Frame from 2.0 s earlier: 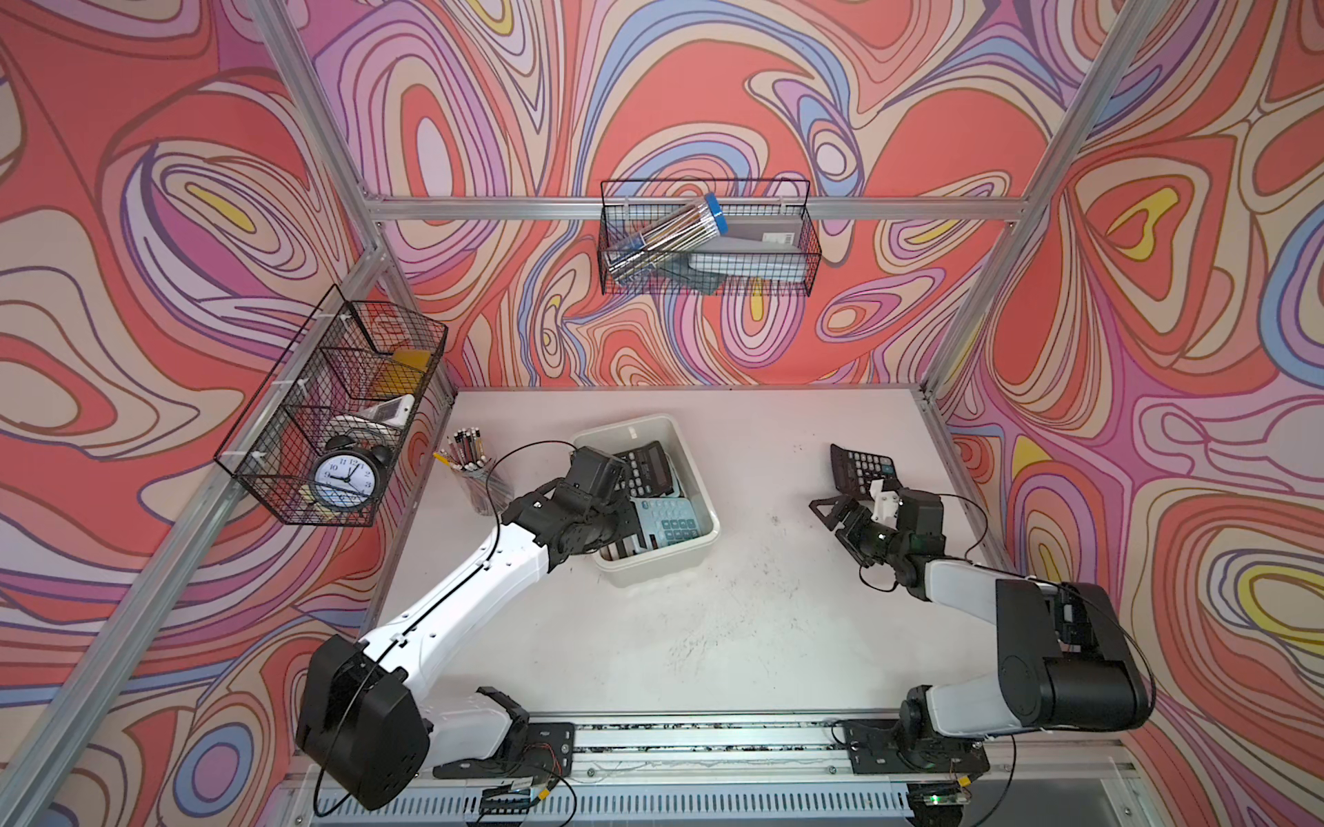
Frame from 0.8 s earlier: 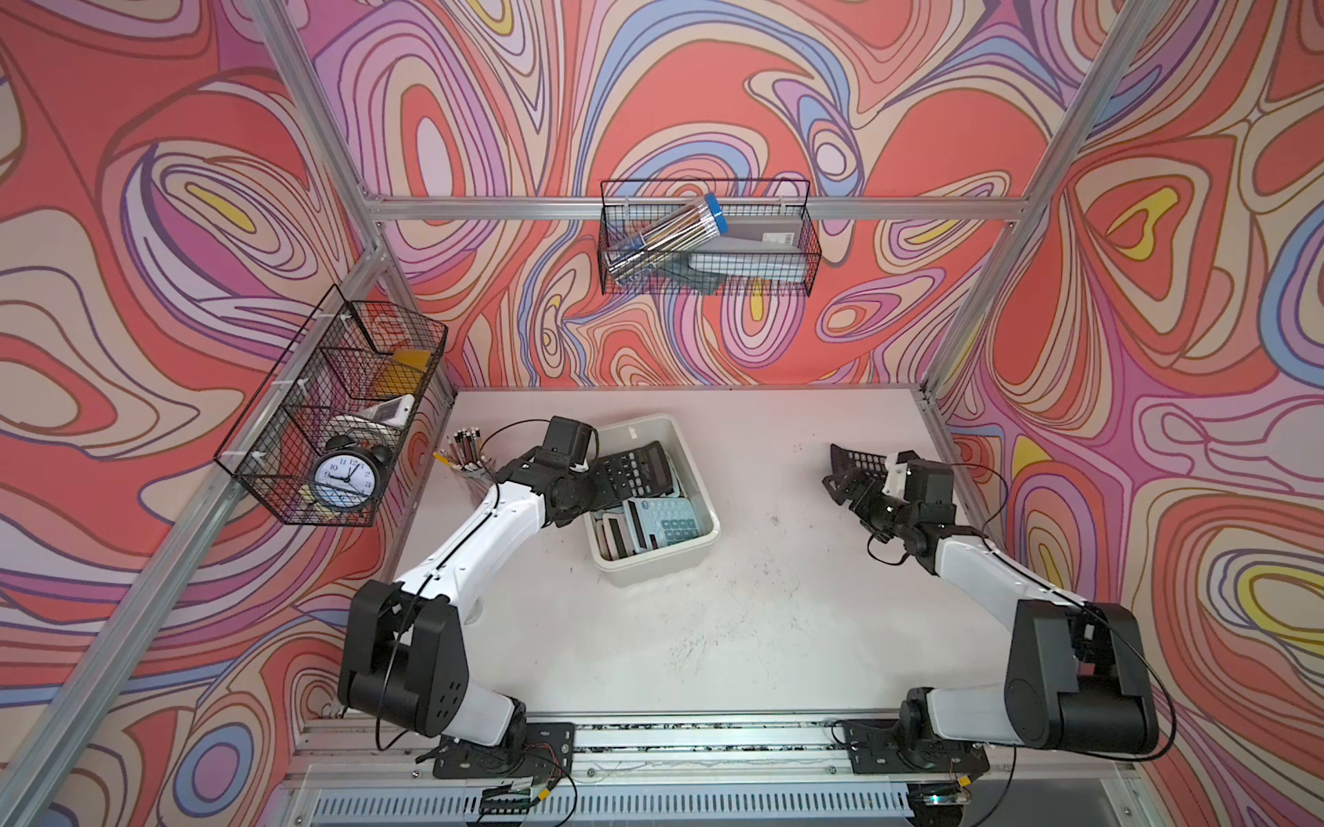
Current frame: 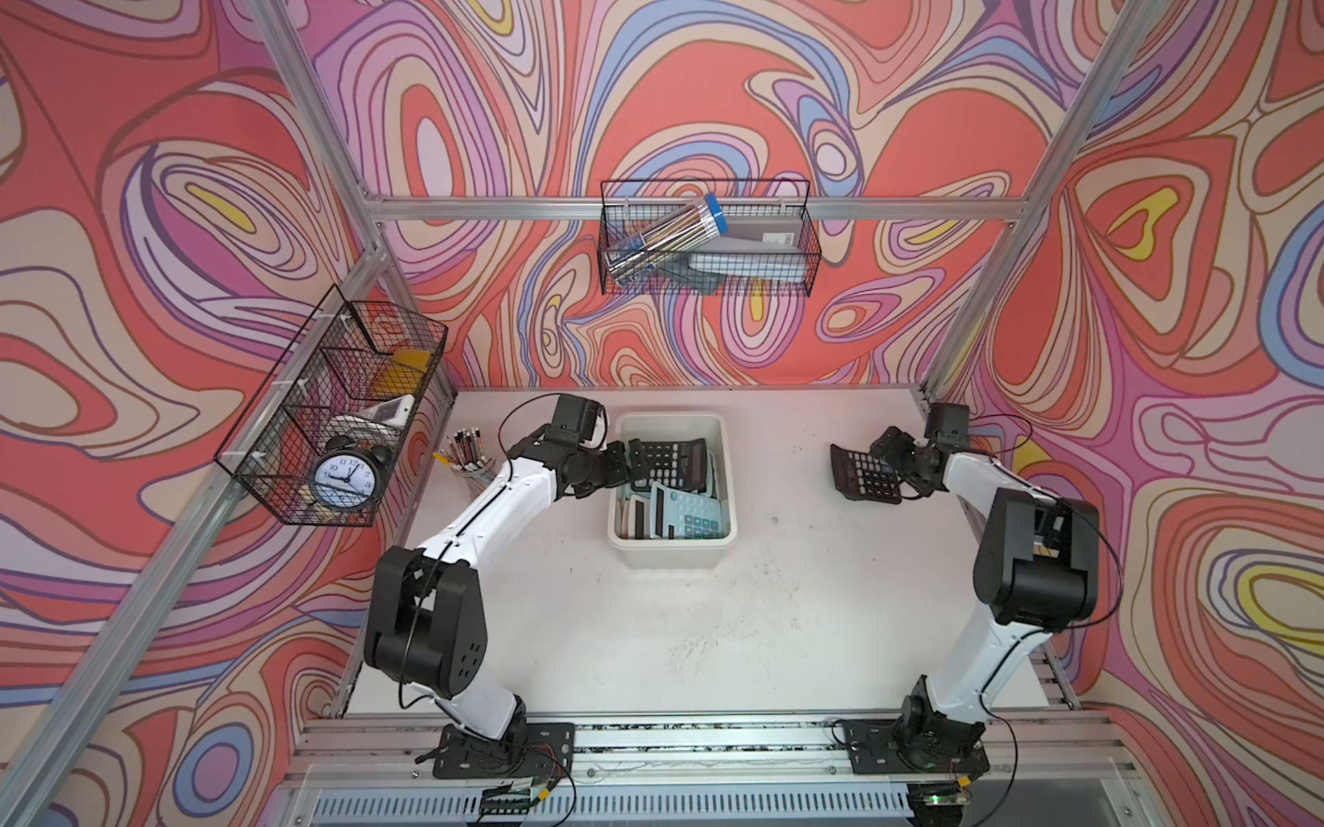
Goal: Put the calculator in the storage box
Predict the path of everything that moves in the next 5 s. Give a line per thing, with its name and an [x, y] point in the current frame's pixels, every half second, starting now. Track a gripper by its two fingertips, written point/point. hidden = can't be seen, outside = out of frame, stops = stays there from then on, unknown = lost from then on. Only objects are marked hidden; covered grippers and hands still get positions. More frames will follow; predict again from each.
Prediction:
black calculator: [865, 476] [854, 480] [844, 485] [837, 489] [836, 493] [829, 506] [817, 525] [817, 525] [821, 529] [815, 517] [802, 502]
robot's left gripper: [608, 479]/[651, 465] [593, 472]/[641, 459] [656, 450]/[706, 446] [723, 434]/[774, 435] [754, 447]/[802, 452] [777, 459]/[813, 464] [772, 484]/[802, 488] [782, 498]/[802, 501] [794, 509]/[801, 510] [794, 502]/[798, 502] [780, 477]/[784, 477]
robot's right gripper: [874, 446]/[909, 474] [861, 441]/[894, 465] [849, 452]/[878, 472] [838, 449]/[870, 469] [831, 449]/[851, 462] [811, 473]/[829, 484] [814, 483]/[835, 496] [828, 497]/[850, 512] [836, 494]/[858, 510] [844, 492]/[869, 511] [847, 482]/[882, 508]

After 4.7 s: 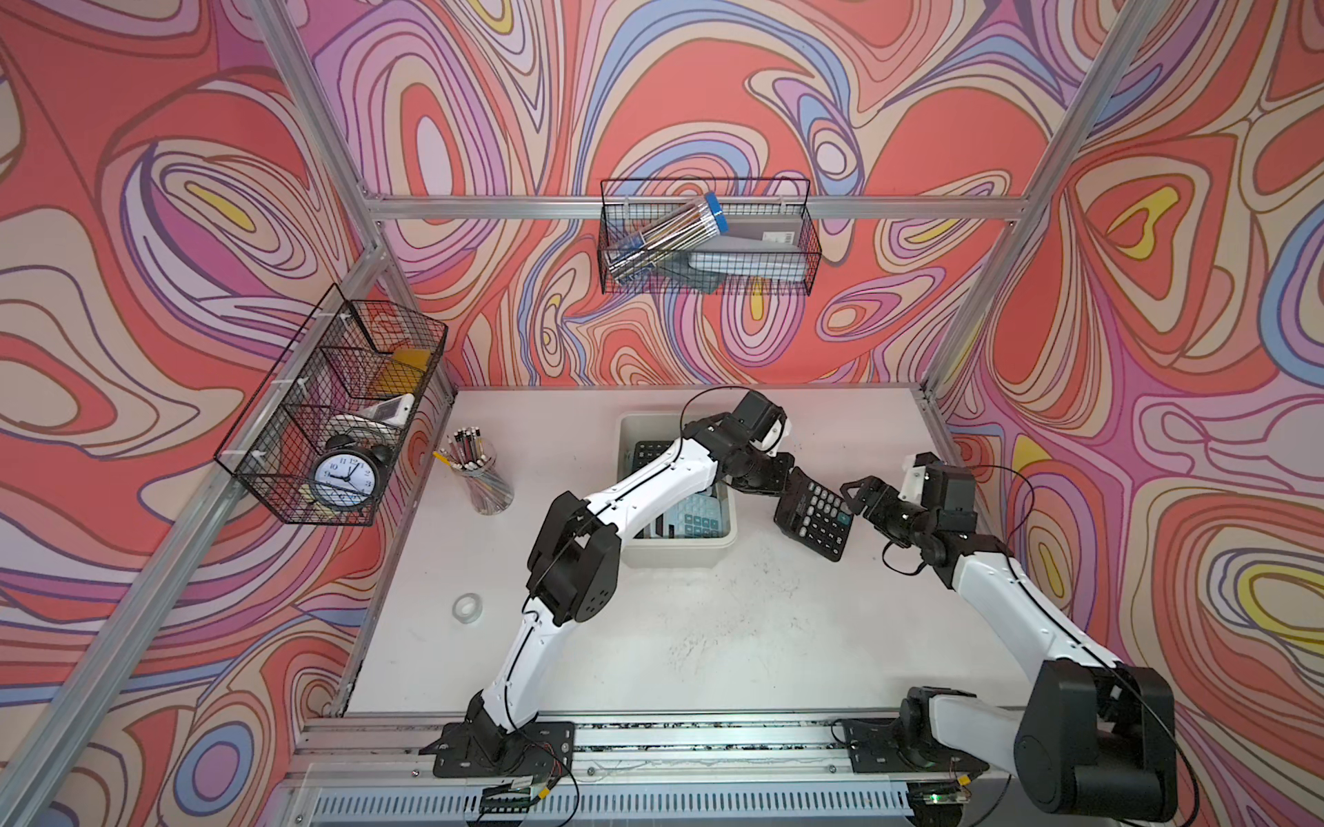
black calculator: [813, 513] [794, 494] [724, 467] [683, 455] [677, 455] [670, 457] stops
robot's left gripper: [791, 490]/[795, 490] [768, 471]/[772, 471] [697, 451]/[701, 451] [652, 441]/[656, 440] [645, 441]/[649, 439] [637, 438]/[641, 437] [637, 437]/[641, 436] [628, 442]/[647, 436] [602, 456]/[639, 445] [552, 518]/[603, 503] [527, 546]/[579, 529]

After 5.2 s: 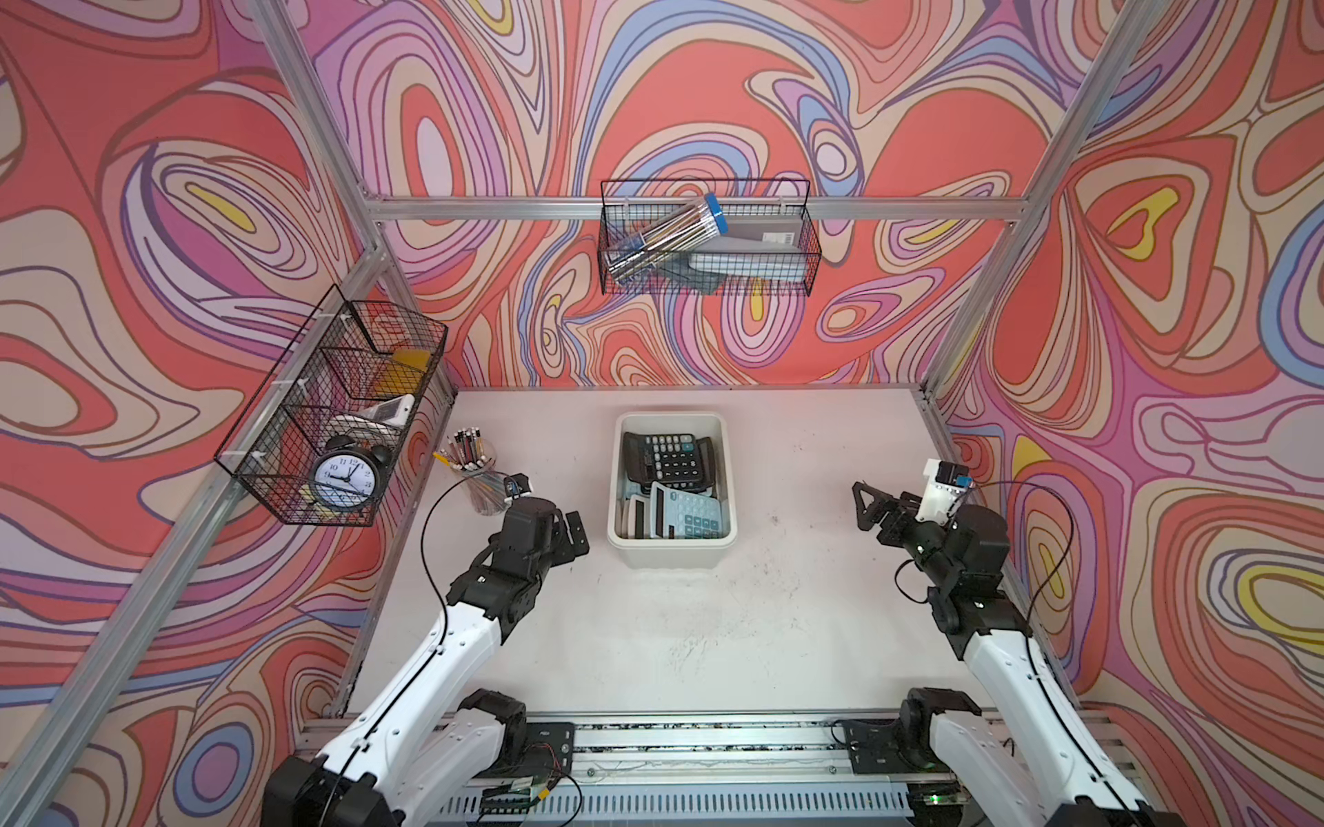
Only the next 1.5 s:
robot's left gripper: [522, 534]/[575, 520] [487, 517]/[541, 504] [494, 511]/[545, 503] [507, 505]/[556, 502]

